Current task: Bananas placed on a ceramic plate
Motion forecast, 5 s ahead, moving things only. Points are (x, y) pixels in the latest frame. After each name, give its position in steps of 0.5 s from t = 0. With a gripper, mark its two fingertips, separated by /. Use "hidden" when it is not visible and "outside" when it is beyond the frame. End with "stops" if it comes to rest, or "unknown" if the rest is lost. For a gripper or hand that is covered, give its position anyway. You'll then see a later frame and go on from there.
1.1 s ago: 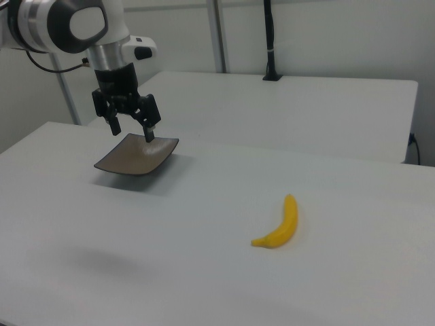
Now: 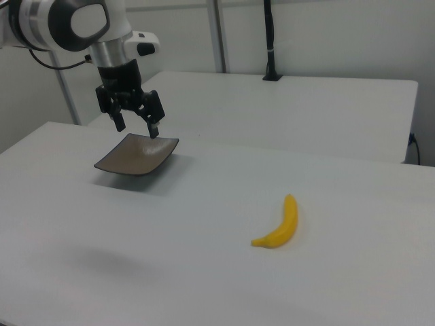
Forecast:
yellow banana: (284, 228) (284, 228) (284, 228) (284, 228) (284, 228) (283, 227) (280, 225) (269, 210) (248, 171) (215, 139) (167, 117)
gripper: (155, 135)/(125, 130) (190, 130)/(161, 124) (249, 149)/(217, 144) (277, 172)/(246, 166) (298, 205)/(268, 198) (298, 223)/(268, 215) (292, 225)/(277, 221) (294, 223)/(282, 220) (281, 185)/(269, 184) (223, 133)/(211, 131) (179, 120)/(168, 118)

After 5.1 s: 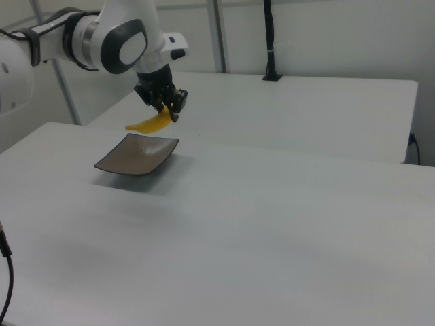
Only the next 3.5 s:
yellow banana: (161, 115) (157, 114) (152, 121) (148, 130) (144, 138) (144, 144) (144, 149) (145, 153)
gripper: (176, 119)/(165, 116) (169, 117)/(160, 113) (153, 128)/(145, 124) (151, 141)/(144, 136) (151, 144)/(143, 138) (156, 148)/(137, 134) (148, 129)/(126, 116) (120, 120)/(96, 109)

